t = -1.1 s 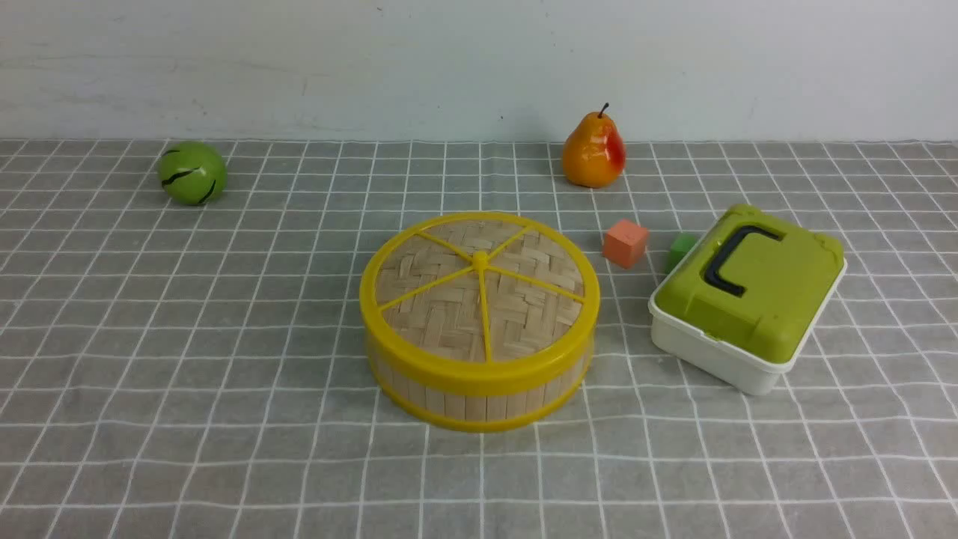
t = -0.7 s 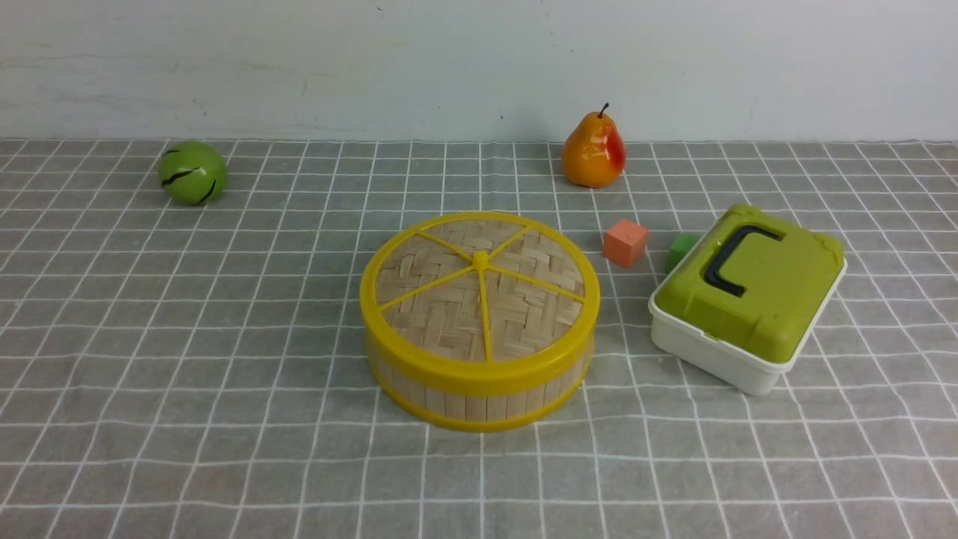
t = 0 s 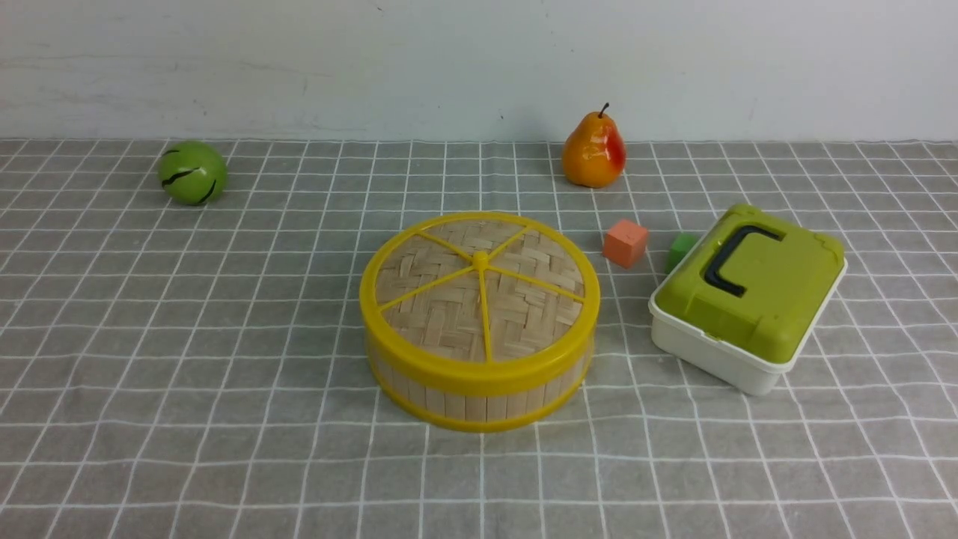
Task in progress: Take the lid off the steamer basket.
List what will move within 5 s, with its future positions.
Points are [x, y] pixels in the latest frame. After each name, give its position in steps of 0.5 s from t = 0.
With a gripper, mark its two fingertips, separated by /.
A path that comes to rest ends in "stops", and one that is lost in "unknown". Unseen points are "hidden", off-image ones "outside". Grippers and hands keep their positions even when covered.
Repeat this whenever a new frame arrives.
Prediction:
yellow-rimmed woven steamer lid: [479, 296] [479, 296] [479, 296] [479, 296] [479, 296] [479, 296] [479, 296] [479, 297] [479, 298] [476, 286] [474, 198]
robot's left gripper: outside outside outside outside [342, 118]/[342, 118] [490, 221]/[496, 224] [460, 219]/[499, 238] [458, 242]/[496, 255] [467, 245]/[487, 252] [461, 256]/[490, 265] [472, 255]/[485, 258]

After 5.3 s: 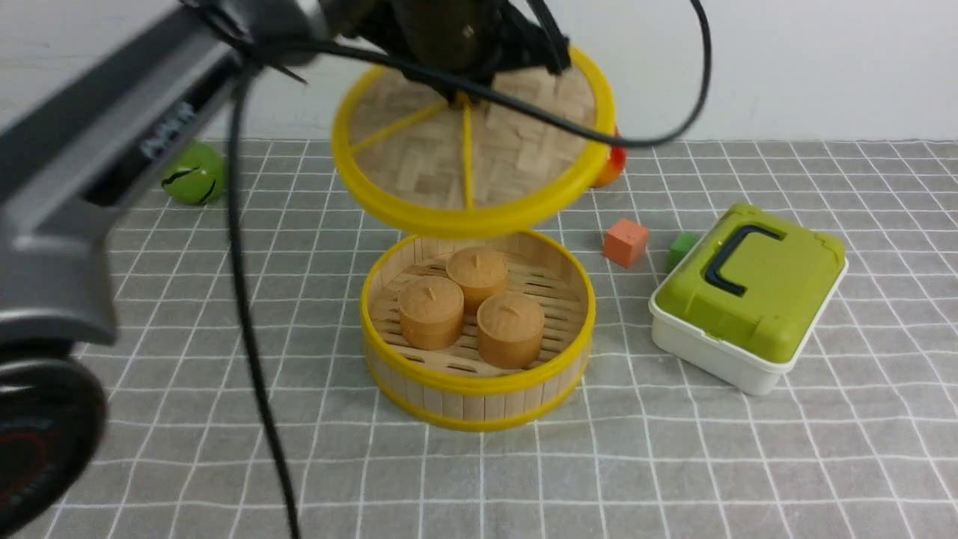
yellow-rimmed woven steamer lid: [473, 139] [279, 246] [213, 332] [220, 339] stops
robot's left gripper: [440, 72]/[456, 74] [186, 148]/[203, 148] [204, 315]/[217, 313] [201, 261]/[240, 250] [89, 71]/[89, 70] outside outside outside outside stops

